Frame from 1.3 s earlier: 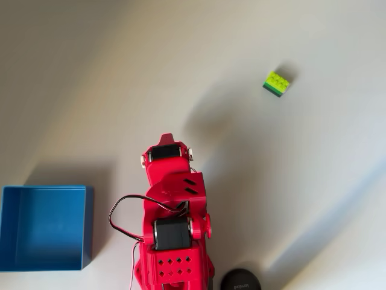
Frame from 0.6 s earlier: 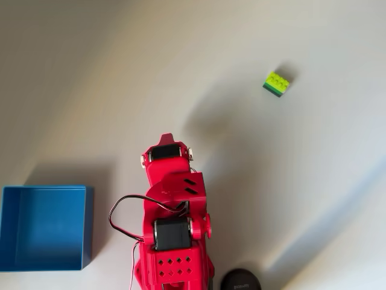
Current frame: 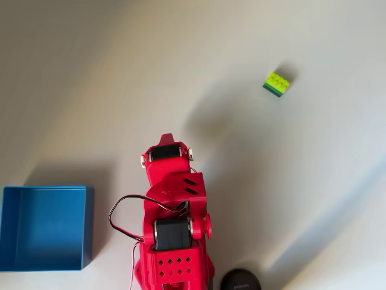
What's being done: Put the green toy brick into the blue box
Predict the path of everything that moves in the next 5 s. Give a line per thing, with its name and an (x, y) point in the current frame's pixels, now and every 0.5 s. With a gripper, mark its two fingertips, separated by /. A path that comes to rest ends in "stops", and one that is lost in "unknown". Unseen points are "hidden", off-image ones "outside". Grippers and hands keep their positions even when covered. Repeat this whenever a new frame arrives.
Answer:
green toy brick: (276, 84) (276, 84) (276, 84) (276, 84) hidden hidden hidden (276, 84) (276, 84) (278, 83) (270, 88)
red robot gripper: (166, 134)/(168, 140) (179, 107)/(179, 116) (191, 79)/(191, 93) (215, 58)/(212, 77) (286, 63)/(273, 95) (287, 65)/(273, 95) (287, 67)/(274, 94) (287, 68)/(274, 94) (285, 71)/(274, 94) (282, 76)/(274, 91) (273, 82)/(266, 96)

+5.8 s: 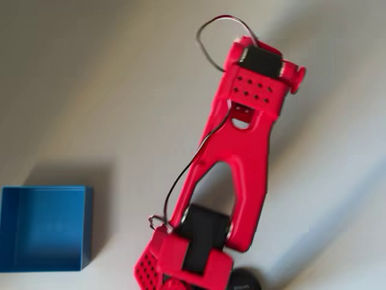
red robot gripper: (245, 85)/(241, 100) (170, 100)/(171, 114) (94, 130)/(102, 143) (41, 184)/(54, 192) (25, 220)/(40, 225) (27, 217)/(42, 223) (28, 215)/(44, 221) (22, 212)/(44, 221) (16, 187)/(45, 201) (57, 127)/(77, 147) (126, 82)/(133, 104)

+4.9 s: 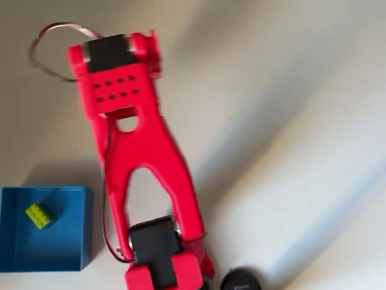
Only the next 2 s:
red robot gripper: (119, 75)/(127, 99) (145, 102)/(150, 119) (171, 129)/(173, 138) (171, 132)/(172, 140) (171, 136)/(172, 142)

